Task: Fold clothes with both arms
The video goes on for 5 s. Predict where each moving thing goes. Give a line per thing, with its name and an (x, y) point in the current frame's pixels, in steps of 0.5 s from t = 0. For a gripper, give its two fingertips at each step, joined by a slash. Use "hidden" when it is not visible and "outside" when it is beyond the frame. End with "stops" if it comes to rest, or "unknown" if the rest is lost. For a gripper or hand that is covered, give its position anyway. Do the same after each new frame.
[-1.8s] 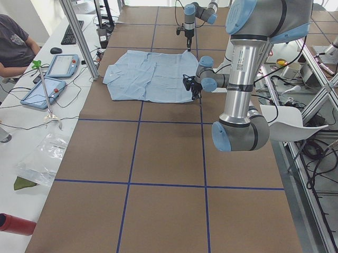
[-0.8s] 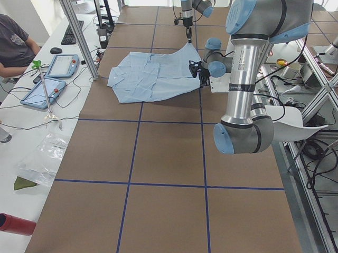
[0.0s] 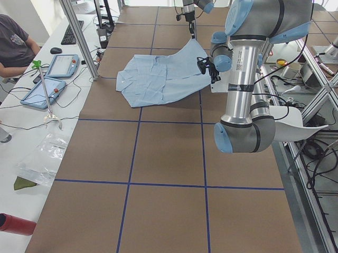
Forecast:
light blue shirt: (163, 77) (159, 79) (156, 80) (154, 80) (152, 80) (150, 80) (147, 81) stops
robot's left gripper: (213, 83)/(213, 83) (200, 83)/(200, 83) (191, 85)/(191, 85) (185, 83)/(185, 83) (166, 87)/(166, 87) (151, 89)/(151, 89) (143, 91)/(143, 91) (136, 96)/(136, 96) (135, 95)/(135, 95) (135, 96)/(135, 96) (136, 100)/(134, 91)
robot's right gripper: (193, 38)/(193, 38) (187, 38)/(187, 38) (179, 37)/(179, 37) (173, 36)/(173, 36) (164, 37)/(165, 37) (153, 39)/(153, 39) (146, 42)/(146, 42) (144, 43)/(144, 43) (142, 44)/(142, 44) (140, 45)/(140, 45) (139, 46)/(142, 44)

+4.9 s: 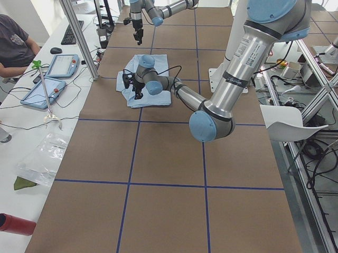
light blue shirt: (146, 81) (146, 81) (146, 81) (146, 81) (146, 81) (147, 81) (154, 76) (161, 71) (178, 66) (186, 65) (187, 65)
robot's left gripper: (136, 99)/(134, 92) (137, 101)/(134, 90) (137, 99)/(134, 88) (137, 98)/(134, 87) (138, 99)/(134, 88) (138, 100)/(134, 88) (138, 100)/(134, 88) (138, 101)/(134, 89) (139, 101)/(134, 89) (139, 100)/(135, 89) (151, 93)/(146, 82)
robot's right gripper: (140, 45)/(141, 44) (141, 47)/(145, 43) (157, 51)/(160, 47) (165, 58)/(166, 53) (166, 58)/(166, 56) (166, 56)/(166, 56) (171, 52)/(171, 52) (187, 44)/(187, 44) (211, 43)/(211, 43) (224, 44)/(222, 43) (209, 44)/(205, 42)

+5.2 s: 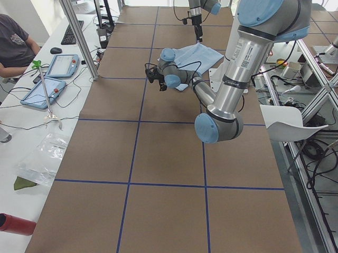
light blue shirt: (187, 65) (187, 65) (187, 65) (187, 65) (187, 65) (182, 67) (176, 69) (170, 72) (161, 75) (155, 77) (153, 78)
robot's left gripper: (161, 90)/(156, 80) (182, 87)/(176, 78) (185, 91)/(179, 83) (184, 92)/(180, 86) (182, 88)/(182, 88) (175, 86)/(174, 86) (154, 83)/(154, 83) (134, 81)/(134, 81) (120, 79)/(120, 79) (117, 81)/(117, 81) (115, 83)/(115, 82)
robot's right gripper: (201, 42)/(199, 41) (189, 39)/(187, 38) (188, 40)/(187, 38) (187, 40)/(186, 38) (187, 40)/(186, 38) (187, 40)/(186, 38) (186, 40)/(186, 38) (184, 39)/(184, 37) (182, 38)/(182, 36) stops

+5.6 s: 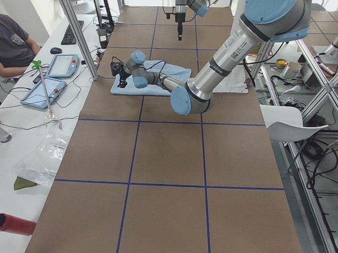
robot's left gripper: (118, 86)/(117, 75) (134, 86)/(132, 75) (145, 85)/(142, 73) (146, 87)/(144, 75) (147, 87)/(144, 74) (147, 86)/(145, 74) (148, 86)/(145, 74) (148, 85)/(145, 73) (153, 85)/(150, 73) (174, 84)/(169, 73) (182, 88)/(177, 78)
robot's right gripper: (180, 41)/(180, 39) (178, 53)/(178, 49) (179, 68)/(177, 62) (180, 76)/(177, 68) (180, 75)/(176, 68) (178, 72)/(174, 64) (175, 63)/(171, 55) (170, 58)/(167, 50) (168, 57)/(165, 50) (171, 53)/(169, 47) (172, 53)/(170, 47)

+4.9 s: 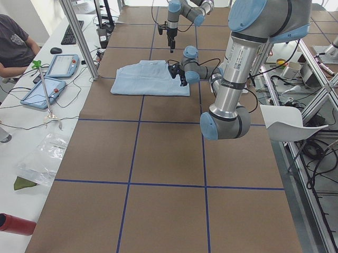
robot's left gripper: (182, 87)/(177, 76) (183, 92)/(178, 82) (183, 93)/(178, 84) (184, 95)/(179, 85) (187, 96)/(182, 87) (187, 96)/(183, 88) (188, 96)/(184, 89) stops

